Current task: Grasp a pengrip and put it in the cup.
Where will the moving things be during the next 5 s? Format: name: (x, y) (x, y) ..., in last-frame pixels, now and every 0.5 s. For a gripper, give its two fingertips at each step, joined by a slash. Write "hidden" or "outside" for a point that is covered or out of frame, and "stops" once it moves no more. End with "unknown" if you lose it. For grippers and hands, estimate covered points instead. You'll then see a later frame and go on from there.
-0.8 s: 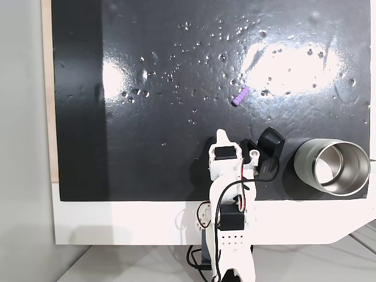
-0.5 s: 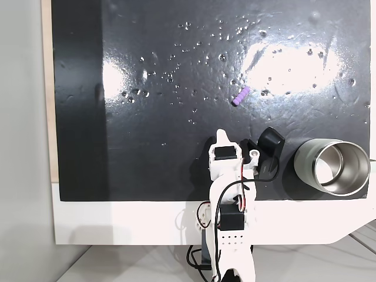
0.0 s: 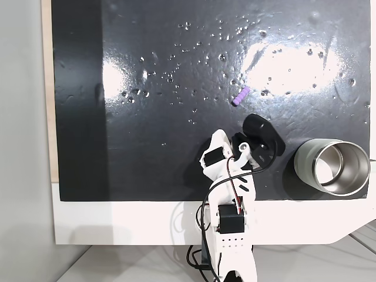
gripper: (225, 131)/(225, 131) (240, 123)/(240, 123) (251, 99)/(251, 99) (252, 96)/(252, 96) (257, 92)/(252, 86) (254, 97)/(247, 86) (245, 105)/(236, 94) (245, 104)/(237, 95) (245, 103)/(245, 103) (237, 109)/(236, 108) (260, 125)/(259, 124)

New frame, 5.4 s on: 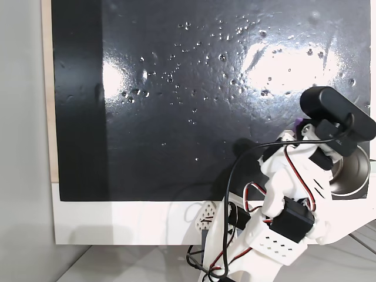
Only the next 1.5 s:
purple pengrip: (294, 129) (344, 139) hidden hidden
gripper: (298, 135)/(297, 134) (345, 145)/(344, 145) (358, 157)/(357, 157) (353, 164)/(352, 164)

